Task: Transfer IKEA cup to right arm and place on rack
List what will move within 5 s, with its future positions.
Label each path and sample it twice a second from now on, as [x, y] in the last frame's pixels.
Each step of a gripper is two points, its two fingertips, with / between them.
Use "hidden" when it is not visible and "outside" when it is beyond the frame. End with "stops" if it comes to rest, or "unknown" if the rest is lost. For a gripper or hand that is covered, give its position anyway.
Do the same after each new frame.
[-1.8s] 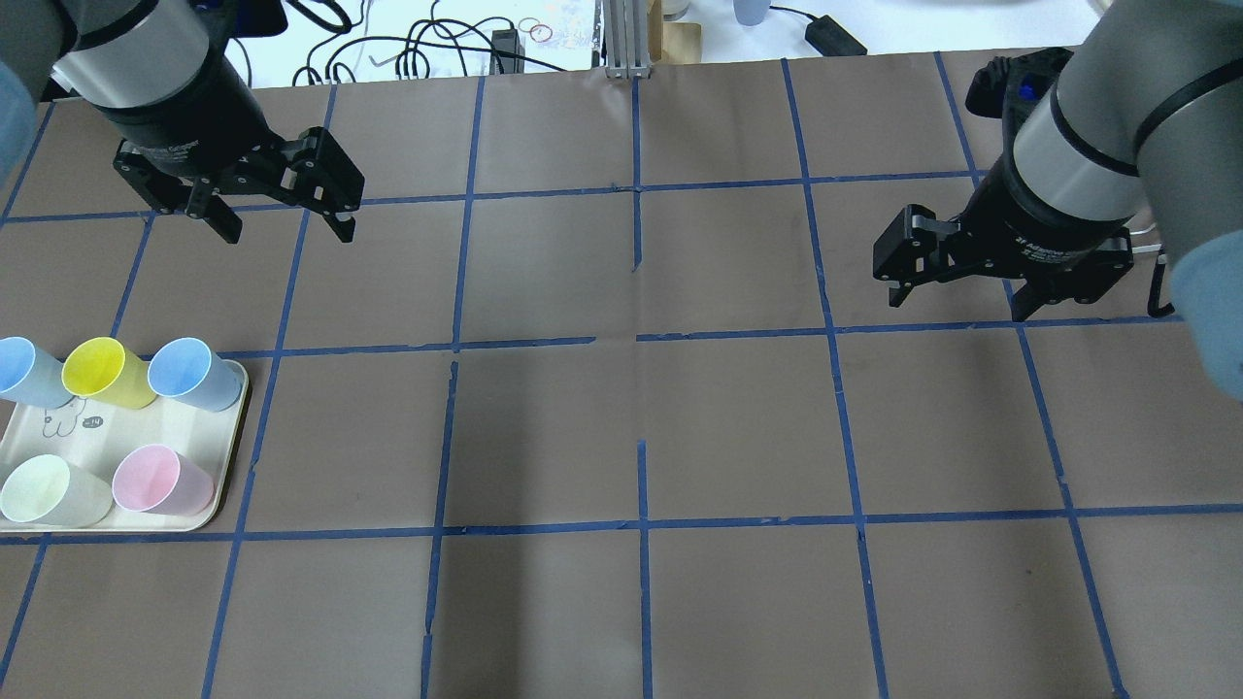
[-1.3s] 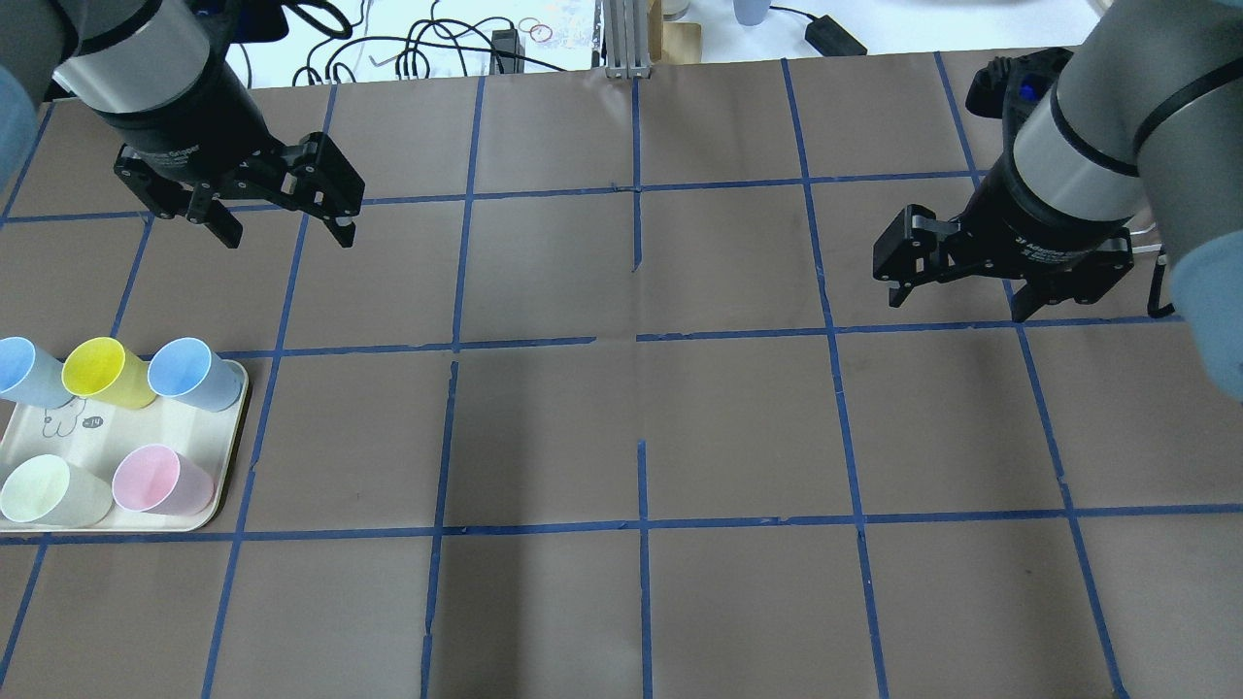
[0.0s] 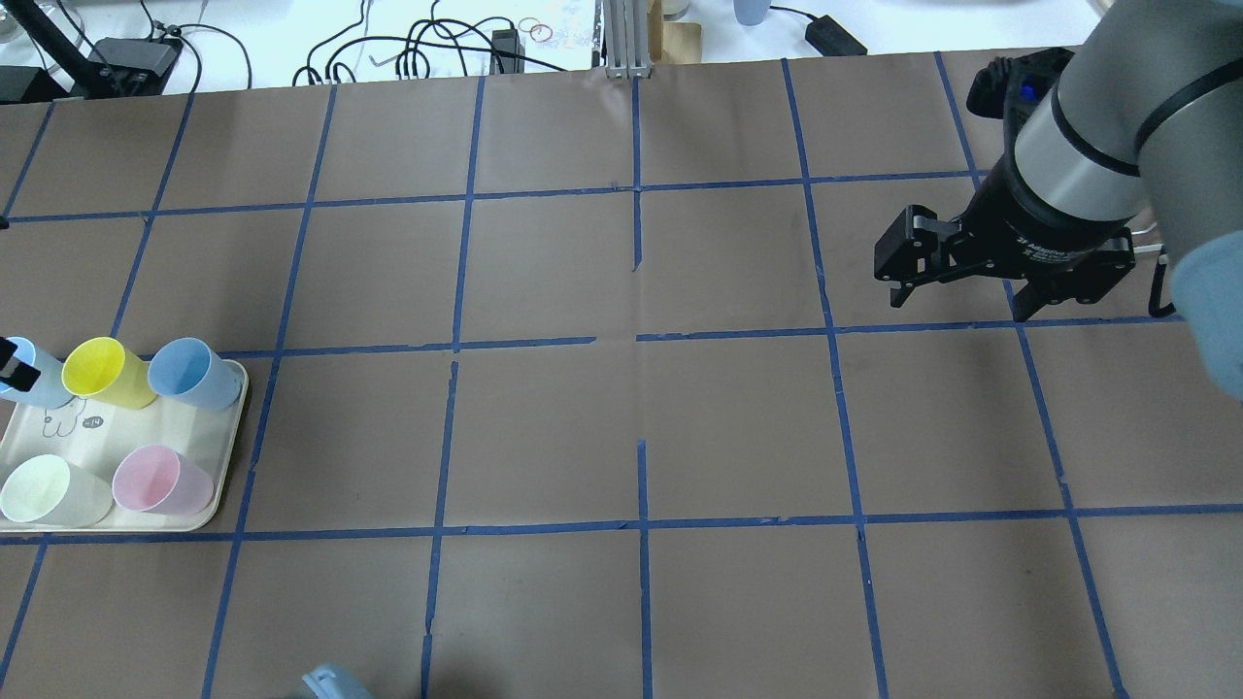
white plastic cup: [56, 493] [56, 493] [56, 493] [56, 493] [56, 493] [56, 493] [59, 490] [53, 479] [22, 454] [87, 388] [235, 307]
robot's left gripper: outside/[25, 379] outside outside/[8, 447] outside/[28, 461] [1, 444]/[36, 478] [11, 452]/[41, 481] [32, 469]/[42, 479] [29, 473]/[30, 474] outside [5, 361]/[6, 362] [215, 303]/[215, 304]
robot's right gripper: [901, 296]/[1013, 310] [900, 296]/[1011, 311] [893, 289]/[1004, 304] [843, 280]/[948, 298] [724, 230]/[811, 271] [683, 139]/[739, 221] [660, 110]/[682, 216] [664, 91]/[660, 208] [664, 94]/[658, 205] [654, 94]/[645, 206] [656, 93]/[645, 200]

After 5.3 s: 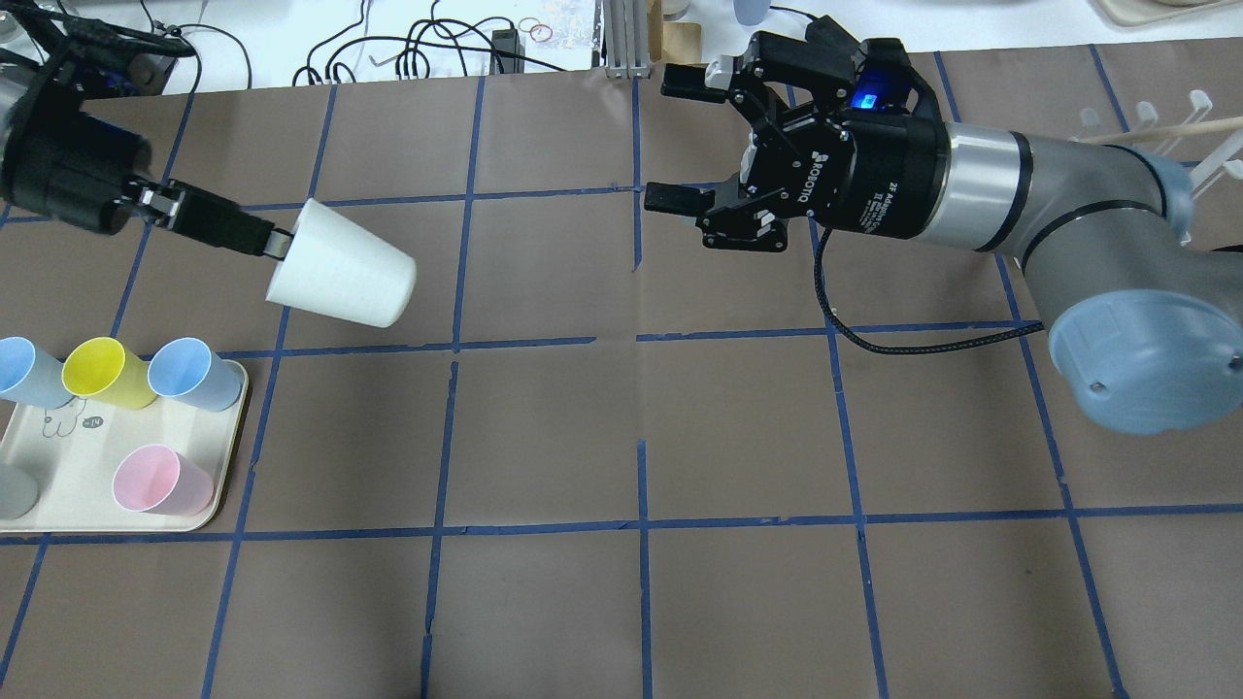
white plastic cup: [342, 266] [475, 208] [519, 181] [576, 153] [581, 148] [587, 143] [588, 142] [587, 142] [600, 131] [652, 121] [750, 162]
robot's left gripper: [336, 259]/[336, 259] [465, 216]/[464, 216] [543, 179]/[543, 178] [555, 173]/[555, 172] [564, 166]/[564, 165] [565, 162]/[565, 161] [565, 162]/[565, 161] [565, 161]/[564, 160] [556, 170]/[554, 144] [521, 173]/[514, 121] [478, 231]/[501, 195]
robot's right gripper: [661, 85]/[646, 191] [666, 81]/[650, 187] [669, 85]/[652, 191] [668, 83]/[651, 194] [661, 81]/[645, 198] [642, 84]/[628, 203] [625, 100]/[616, 196] [620, 103]/[613, 187] [635, 92]/[625, 176] [710, 50]/[694, 135] [761, 115]/[779, 182]

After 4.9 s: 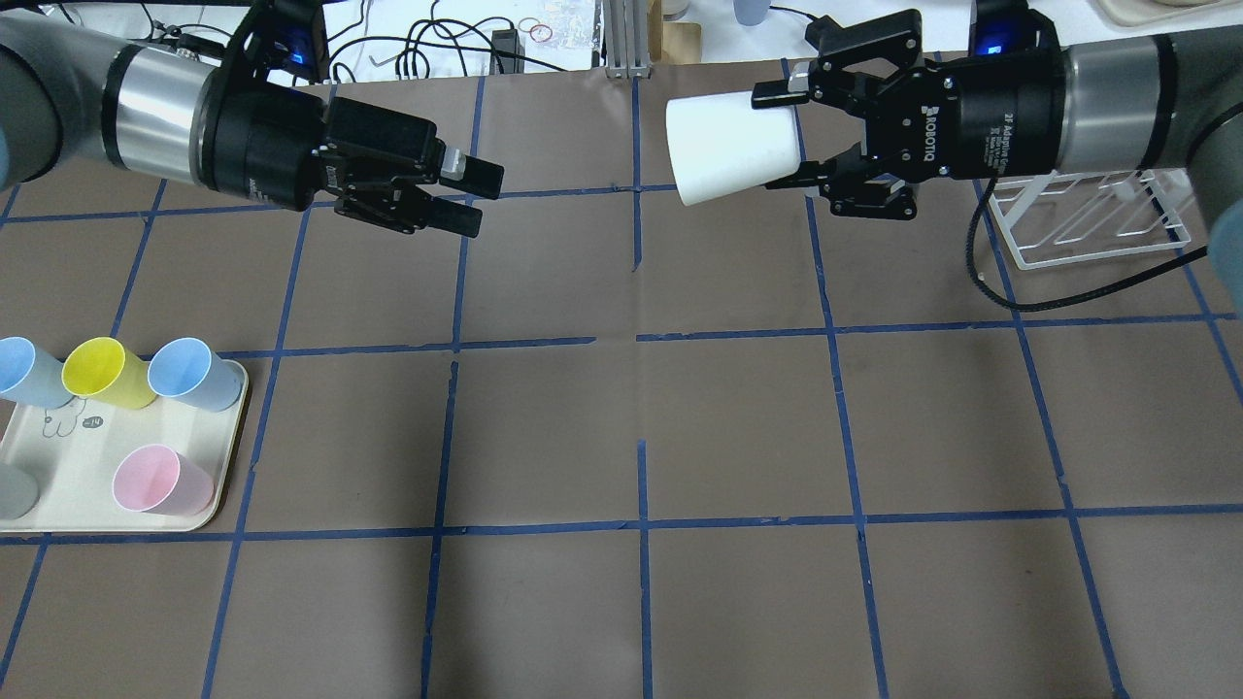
white plastic cup: [734, 146] [833, 205] [975, 225] [1094, 221] [1150, 203] [1159, 186] [1148, 183] [1132, 194] [1116, 207] [1107, 217] [1103, 221]
robot's left gripper: [488, 223]/[506, 182] [419, 255]/[473, 236] [340, 232]/[426, 231] [270, 214]/[373, 215] [238, 238]/[338, 238] [249, 235]/[349, 236] [266, 232]/[368, 237] [250, 235]/[353, 231] [246, 240]/[349, 235] stops
robot's right gripper: [753, 99]/[764, 171] [845, 175]/[891, 217] [984, 219]/[1049, 226] [1090, 203]/[1156, 200] [1141, 185]/[1205, 173] [1153, 165]/[1214, 152] [1141, 165]/[1199, 153] [1127, 174]/[1183, 163] [1110, 192]/[1162, 183] [1102, 200]/[1153, 192] [1098, 198]/[1171, 185]

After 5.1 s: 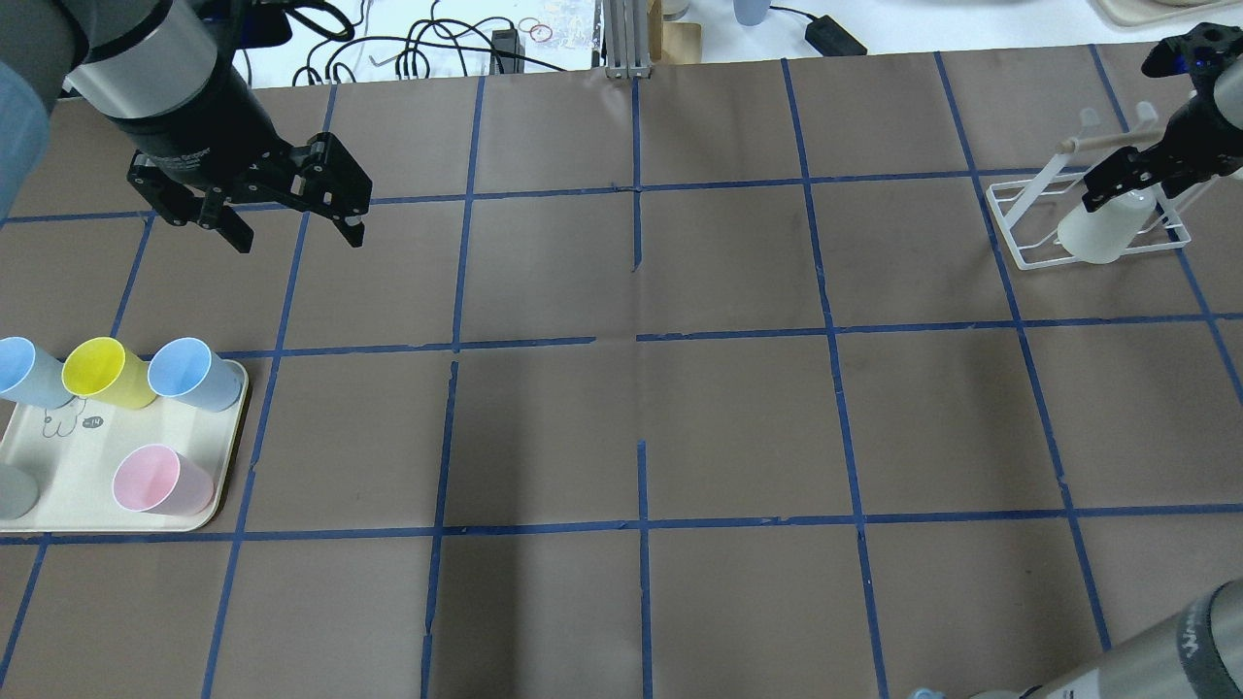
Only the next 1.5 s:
robot's right gripper: [1100, 196]/[1175, 183] [1116, 177]/[1203, 167] [1038, 183]/[1141, 185] [910, 243]/[1017, 244]

